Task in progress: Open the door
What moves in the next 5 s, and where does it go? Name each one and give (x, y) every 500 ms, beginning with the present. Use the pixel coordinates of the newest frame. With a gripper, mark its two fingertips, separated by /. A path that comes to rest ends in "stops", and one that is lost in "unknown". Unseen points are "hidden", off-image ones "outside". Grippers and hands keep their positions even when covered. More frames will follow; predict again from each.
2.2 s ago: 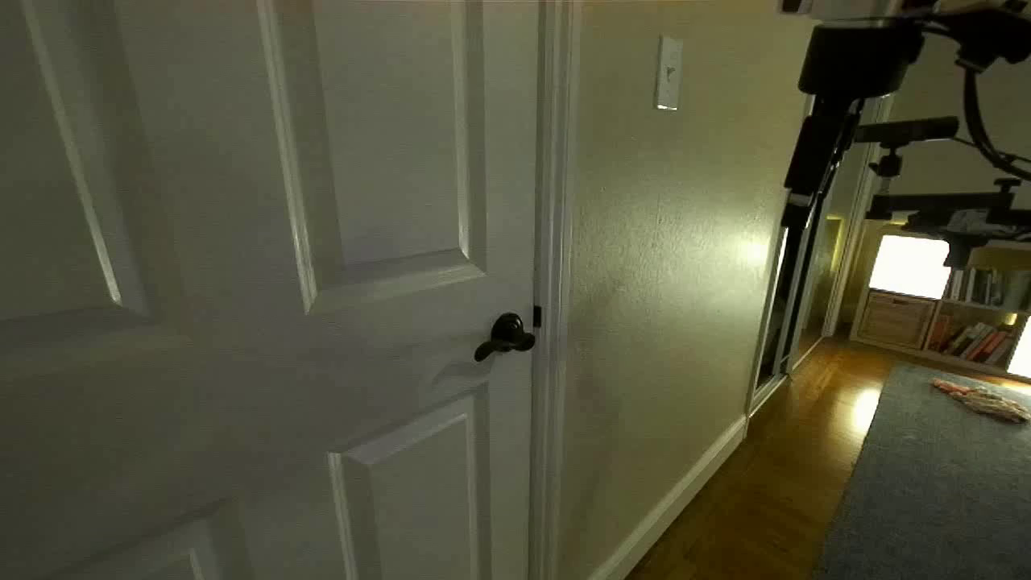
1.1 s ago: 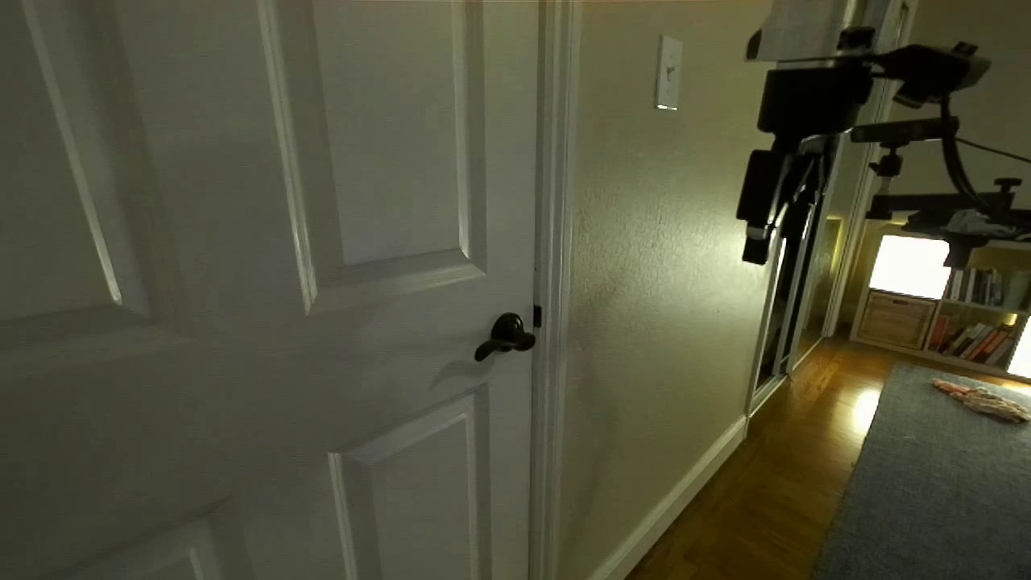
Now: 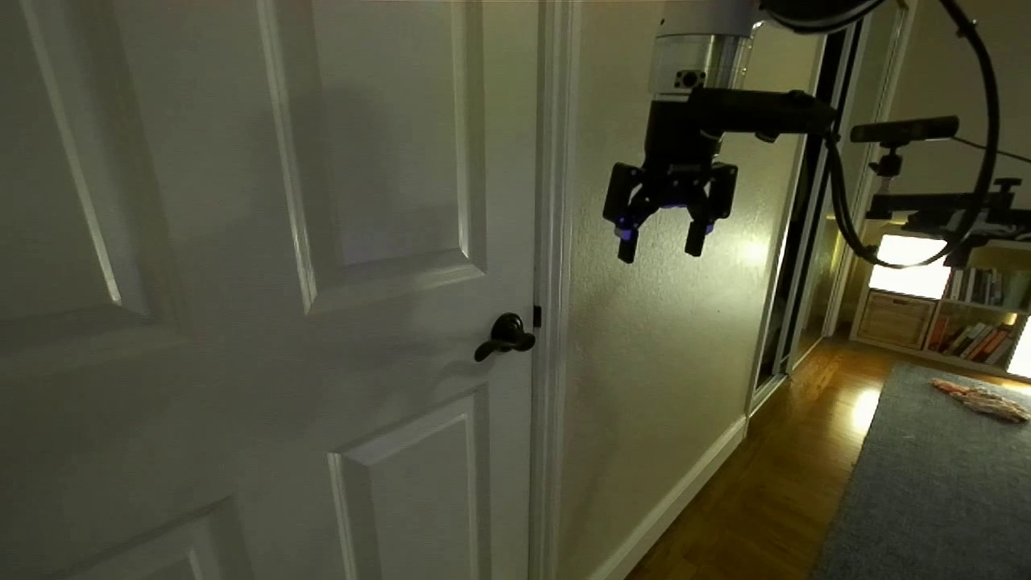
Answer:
gripper: (688, 254)/(627, 259) (645, 320)/(578, 318) (577, 334)/(514, 316) (527, 339)/(472, 313) (502, 345)/(475, 332) (489, 342)/(487, 341) (500, 353)/(473, 343) (516, 350)/(458, 333) (521, 353)/(461, 335) (517, 355)/(474, 343) (505, 354)/(481, 347)

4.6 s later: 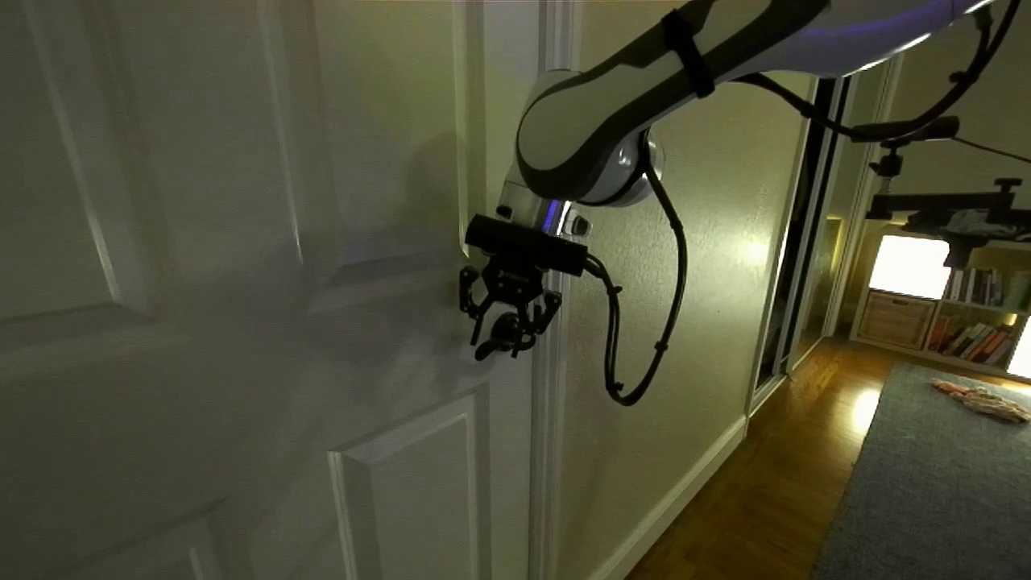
gripper: (513, 355)/(476, 343) (505, 356)/(483, 349) (507, 377)/(497, 374) (508, 383)/(502, 382) (567, 455)/(561, 455) (553, 415)/(528, 415) (552, 343)/(498, 334) (537, 344)/(488, 332) (518, 348)/(478, 337) (507, 361)/(480, 354) (503, 375)/(482, 368)

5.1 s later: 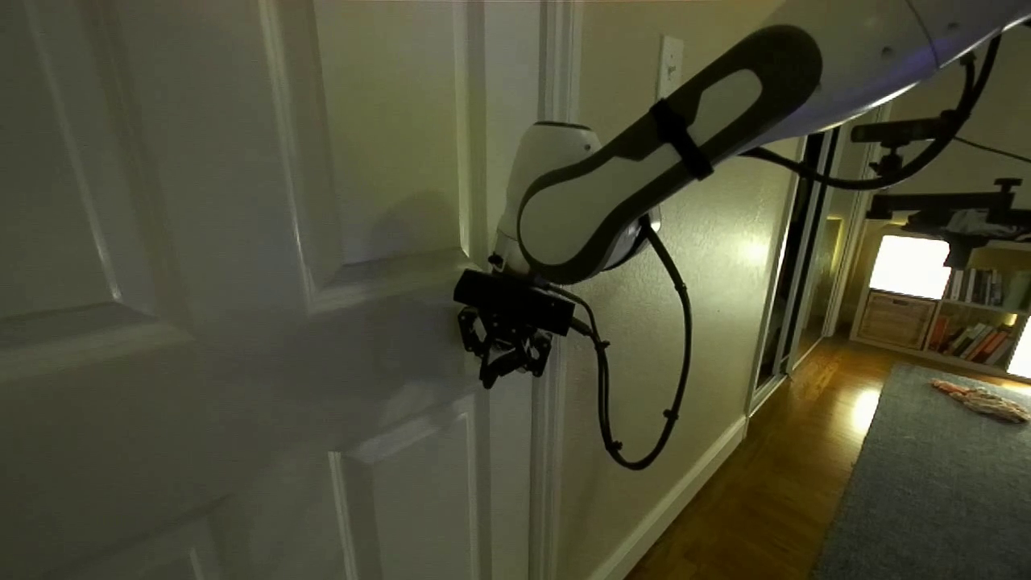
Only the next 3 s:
white panel door with dark lever handle: (269, 290) (276, 290) (288, 292) (305, 293) (322, 294) (334, 295) (342, 296)
gripper: (500, 382)/(483, 377) (506, 397)/(497, 394) (521, 409)/(513, 406) (548, 430)/(540, 427) (573, 447)/(546, 438) (664, 390)/(578, 373) (833, 284)/(755, 269)

